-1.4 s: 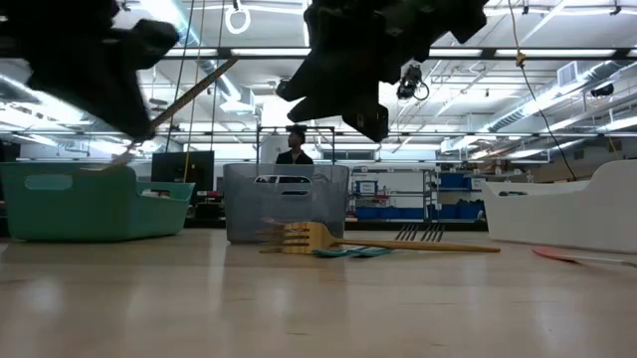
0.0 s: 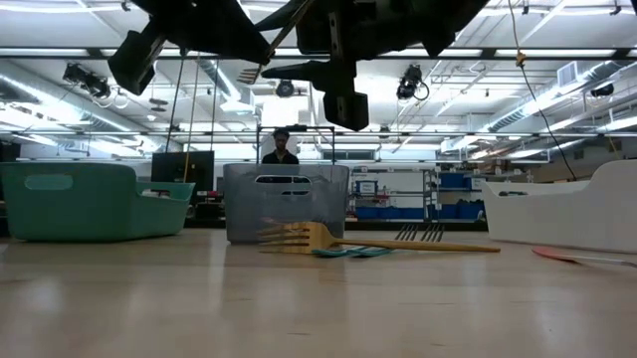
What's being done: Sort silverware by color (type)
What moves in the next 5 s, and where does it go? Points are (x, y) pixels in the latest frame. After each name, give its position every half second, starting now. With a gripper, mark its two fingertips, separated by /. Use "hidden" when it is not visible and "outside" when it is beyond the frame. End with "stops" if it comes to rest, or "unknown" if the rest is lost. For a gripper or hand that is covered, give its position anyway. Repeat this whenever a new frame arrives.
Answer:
gold fork: (279, 38) (289, 59) (299, 80) (309, 100) (357, 113) (435, 118) (517, 131) (566, 147) (565, 177) hidden hidden
robot's left gripper: (271, 56)/(270, 57) (273, 58)/(271, 62) (277, 46)/(264, 68) (254, 59)/(238, 73) (216, 79)/(190, 84) (196, 89)/(170, 84) (167, 127)/(145, 123) (146, 138)/(125, 133) stops
robot's right gripper: (256, 28)/(264, 71) (261, 52)/(263, 62) (271, 81)/(272, 85) (295, 110)/(296, 114) (346, 127)/(347, 130) (442, 138)/(443, 139) (545, 145)/(546, 145) (614, 148)/(613, 147) (627, 185)/(627, 184) (617, 190)/(616, 189) (628, 187)/(627, 184)

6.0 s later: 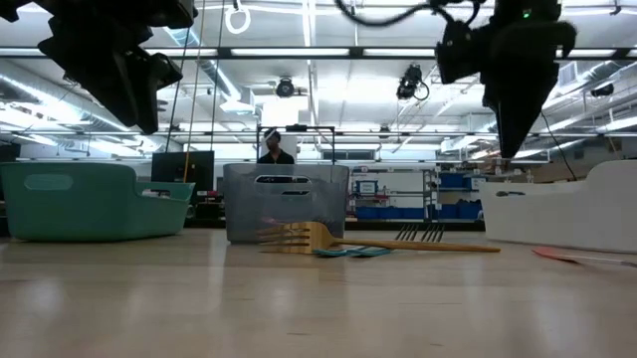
robot's left gripper: (154, 132)/(136, 125) (160, 131)/(145, 125) (158, 132)/(146, 125) (140, 143)/(132, 135) (128, 145)/(120, 138) (119, 142)/(110, 133) (119, 142)/(110, 133) (119, 142)/(110, 134) (127, 137)/(117, 128) stops
robot's right gripper: (508, 156)/(506, 158) (514, 144)/(509, 149) (530, 170)/(511, 177) (622, 180)/(559, 182) (627, 226)/(559, 218) (628, 226)/(558, 217) outside/(570, 234) outside/(584, 257) outside/(598, 271) outside/(592, 273) (631, 280)/(603, 276)

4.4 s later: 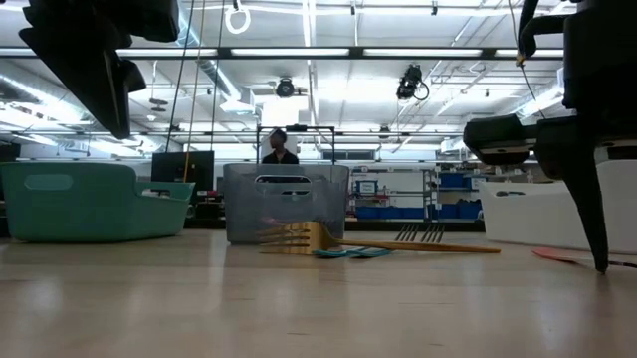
red-handled silver fork: (605, 261) (617, 263) (591, 261) (491, 208) (441, 177) (390, 137) (349, 129) (332, 126) (335, 125) (341, 127) (338, 113)
robot's left gripper: (126, 137)/(116, 128) (125, 137)/(114, 128) (134, 131)/(123, 119) (200, 95)/(189, 80) (280, 80)/(276, 58) (335, 84)/(341, 58) (346, 94)/(355, 66) (361, 120)/(373, 90) (370, 124)/(376, 109) (374, 113)/(375, 113) (380, 84)/(380, 84)
robot's right gripper: outside/(592, 273) outside/(602, 275) (581, 270)/(579, 270) (497, 216)/(496, 215) (441, 183)/(440, 182) (394, 128)/(394, 127) (362, 115)/(361, 114) (346, 114)/(345, 113) (346, 115)/(343, 112) (347, 117)/(337, 102) (359, 115)/(348, 99)

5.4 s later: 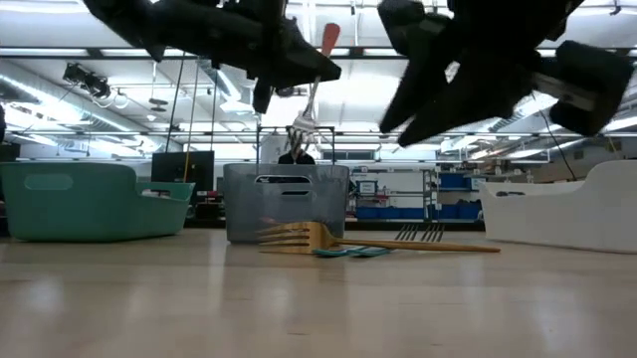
red-handled silver fork: (315, 88) (305, 96) (296, 121) (293, 148) (299, 168) (301, 170) (300, 170) (296, 157) (294, 195) (294, 215) (294, 215)
translucent gray basket: (286, 203) (286, 203) (287, 203) (287, 203) (287, 203) (288, 203) (289, 203) (283, 185) (295, 196) (302, 204) (302, 204)
robot's left gripper: (339, 71)/(340, 70) (318, 84)/(319, 83) (312, 110)/(313, 109) (302, 141)/(303, 141) (309, 156)/(309, 155) (313, 160)/(318, 154) (307, 163)/(320, 153) (283, 186)/(297, 176) (300, 167)/(314, 158) (306, 136)/(313, 134) (254, 133)/(249, 137)
robot's right gripper: (397, 143)/(382, 132) (449, 196)/(440, 193) (444, 195)/(443, 194) (418, 171)/(419, 172) (415, 168)/(416, 170) (414, 167)/(414, 168) (416, 166)/(416, 167) (417, 160)/(416, 162) (414, 158)/(414, 160) (430, 165)/(427, 167) (435, 177)/(431, 179)

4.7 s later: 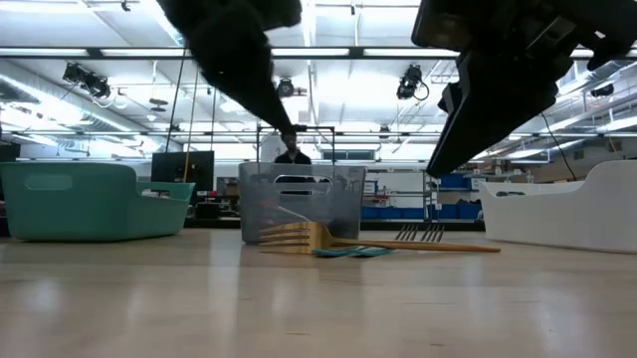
gold fork: (376, 243) (376, 243) (376, 243) (376, 243) (376, 243) (376, 243) (379, 243) (389, 242) (408, 241) (424, 242) (424, 242)
robot's left gripper: (292, 132)/(294, 132) (232, 132)/(221, 138) (177, 140)/(159, 150) (158, 59)/(137, 62) (161, 62)/(140, 60) (196, 98)/(175, 96) (207, 78)/(192, 72) (215, 84)/(205, 74) (220, 78)/(212, 64) stops
robot's right gripper: (437, 173)/(433, 175) (434, 195)/(430, 196) (399, 227)/(397, 226) (361, 204)/(359, 204) (354, 231)/(353, 228) (366, 243)/(364, 240) (376, 250)/(376, 250) (383, 245)/(382, 245) (393, 234)/(392, 233) (418, 218)/(418, 218) (429, 212)/(429, 212)

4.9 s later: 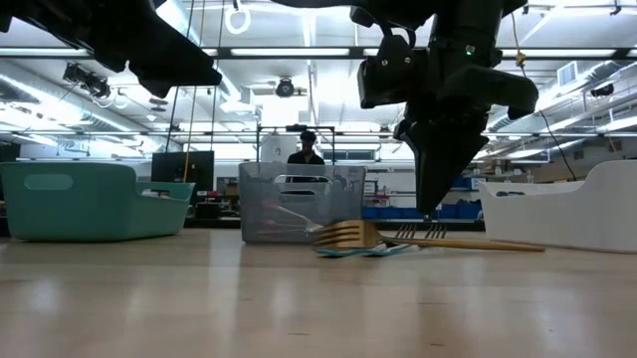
gold fork: (424, 242) (424, 242) (424, 242) (427, 243) (438, 244) (468, 217) (500, 184) (531, 163) (553, 147) (559, 127) (562, 125)
robot's right gripper: (424, 211)/(424, 211) (419, 210)/(419, 210) (430, 232)/(425, 230) (431, 248)/(428, 246) (438, 248)/(437, 248) (470, 220)/(469, 219) (493, 183)/(492, 183) (537, 165)/(536, 165) (569, 153)/(568, 154) (556, 113)/(555, 113) (550, 111)/(550, 111)

